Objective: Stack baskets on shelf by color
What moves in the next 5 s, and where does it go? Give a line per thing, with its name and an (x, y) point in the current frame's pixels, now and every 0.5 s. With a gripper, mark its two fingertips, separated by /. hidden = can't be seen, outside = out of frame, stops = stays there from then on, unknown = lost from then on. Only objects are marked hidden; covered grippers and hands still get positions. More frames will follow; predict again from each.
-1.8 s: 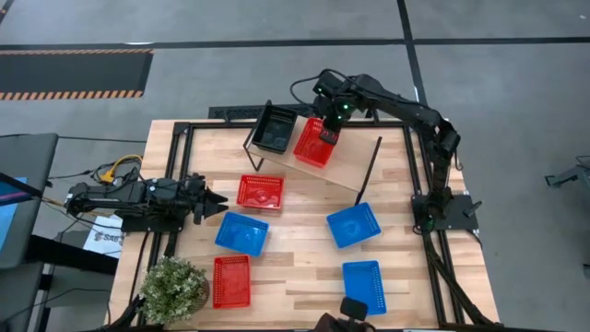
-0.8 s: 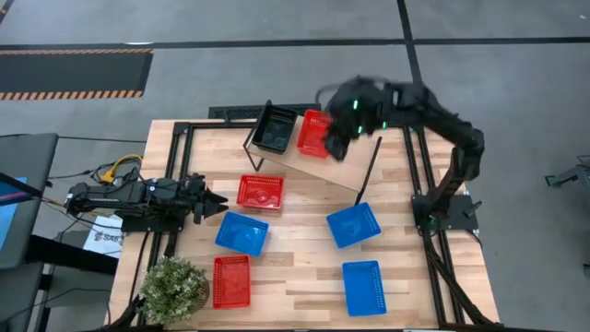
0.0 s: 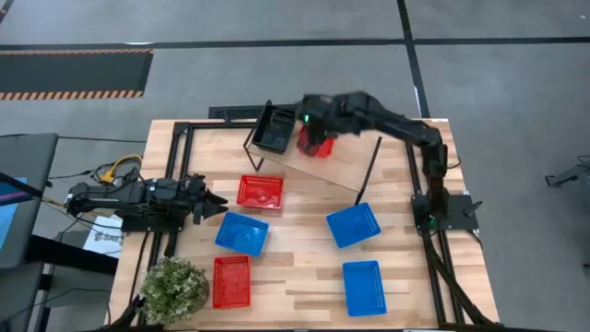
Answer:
robot's right gripper: (312, 133)/(319, 127) (312, 141)/(318, 135) (307, 153)/(312, 146) (307, 151)/(313, 145) (330, 140)/(335, 137) (334, 148)/(338, 144) (332, 149)/(336, 146) (337, 148)/(341, 145) (349, 152)/(354, 149) (334, 156)/(339, 153) (328, 157)/(332, 153)

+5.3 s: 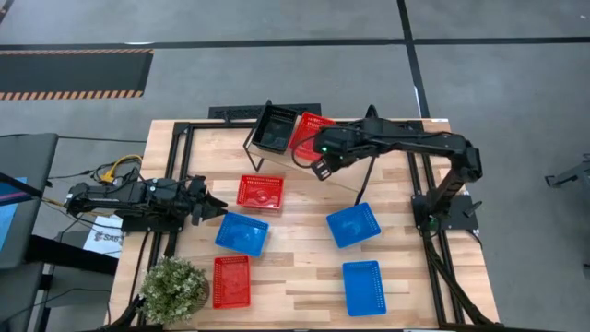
red plastic basket: (260, 192) (260, 192) (260, 192) (258, 195) (259, 195) (268, 184) (285, 164) (301, 145) (318, 125) (318, 131) (318, 136)
red plastic basket: (231, 281) (231, 281) (231, 281) (230, 296) (229, 308) stops
blue plastic basket: (242, 233) (242, 233) (242, 233) (239, 240) (237, 245) stops
robot's left gripper: (228, 206)/(228, 211) (228, 205)/(228, 211) (228, 205)/(228, 210) (228, 204)/(229, 209) (228, 203)/(229, 208) (228, 202)/(229, 208) (228, 202)/(229, 208) (228, 194)/(230, 198) stops
robot's right gripper: (328, 163)/(332, 160) (284, 210)/(289, 205) (274, 203)/(283, 200) (277, 201)/(278, 201) (284, 195)/(284, 195) (296, 175)/(296, 175) (333, 106)/(333, 106) (335, 101)/(335, 101) (332, 112)/(332, 111) (332, 117)/(333, 114) (331, 112)/(333, 106)

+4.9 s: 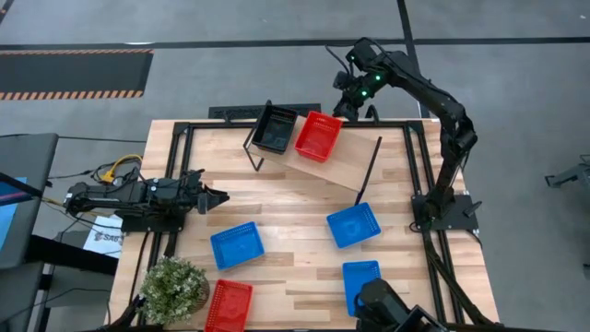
red plastic basket: (229, 308) (229, 308) (229, 308) (230, 308) (232, 307) (234, 303) (242, 287) (251, 265) (301, 166) (334, 109) (329, 110)
robot's left gripper: (227, 194)/(230, 197) (229, 198)/(230, 201) (227, 213)/(226, 218) (226, 216)/(224, 223) (226, 217)/(224, 223) (226, 217)/(224, 223) (226, 216)/(224, 223) (226, 216)/(224, 223) (227, 215)/(225, 221) (228, 192)/(230, 195) (226, 186)/(229, 187)
robot's right gripper: (332, 116)/(333, 111) (328, 139)/(329, 134) (284, 241)/(288, 231) (240, 283)/(246, 269) (247, 292)/(252, 279) (248, 288)/(252, 278) (251, 281)/(252, 280) (266, 259)/(266, 259) (323, 150)/(323, 150) (359, 87)/(359, 87) (340, 97)/(340, 97)

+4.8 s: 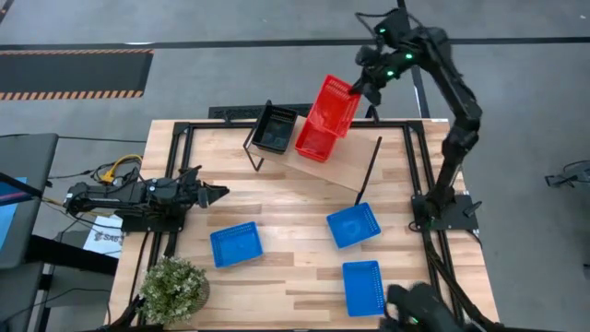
red plastic basket: (334, 106) (321, 117) (322, 124) (320, 128) (318, 132) (317, 135) stops
blue plastic basket: (353, 225) (353, 225) (353, 225) (353, 225) (353, 225) (353, 225) (353, 225) (353, 225) (353, 225) (355, 227) (353, 212)
robot's right gripper: (348, 94)/(348, 93) (335, 105)/(335, 105) (336, 113)/(336, 113) (333, 117)/(333, 116) (330, 121)/(331, 119) (331, 120)/(333, 117) (345, 129)/(348, 125) (382, 191)/(390, 188) (368, 217)/(378, 214) (369, 220)/(371, 219) (367, 225)/(367, 225)

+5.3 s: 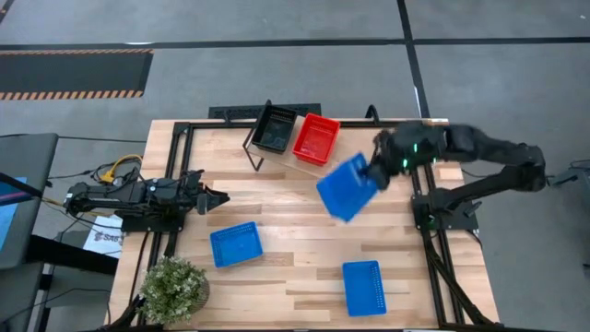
blue plastic basket: (348, 187) (356, 148) stops
blue plastic basket: (364, 288) (364, 288) (364, 288) (364, 288) (364, 288) (364, 288) (364, 288) (364, 288) (362, 285) (352, 254) (354, 164)
robot's right gripper: (357, 174)/(357, 174) (360, 134)/(360, 133) (357, 139)/(357, 138) (357, 140)/(358, 137) (357, 130)/(363, 123) (362, 176)/(367, 168) (365, 252)/(368, 239) (359, 268)/(360, 255) (359, 271)/(360, 264) (353, 240)/(353, 239) (361, 149)/(361, 148)

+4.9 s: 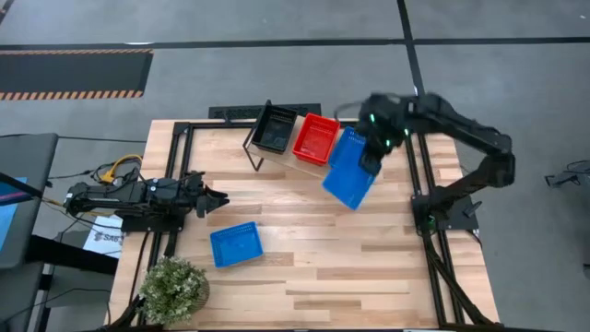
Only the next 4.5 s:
blue plastic basket: (352, 176) (356, 146) (357, 139) (357, 139) (360, 140) (368, 143) (372, 146) (364, 145) (361, 148) (357, 151)
robot's right gripper: (360, 161)/(360, 161) (367, 122)/(367, 121) (362, 125)/(362, 125) (364, 124)/(364, 123) (365, 124)/(366, 124) (369, 122)/(369, 122) (381, 130)/(381, 129) (368, 131)/(368, 131) (368, 133)/(369, 132) (365, 137)/(366, 133)

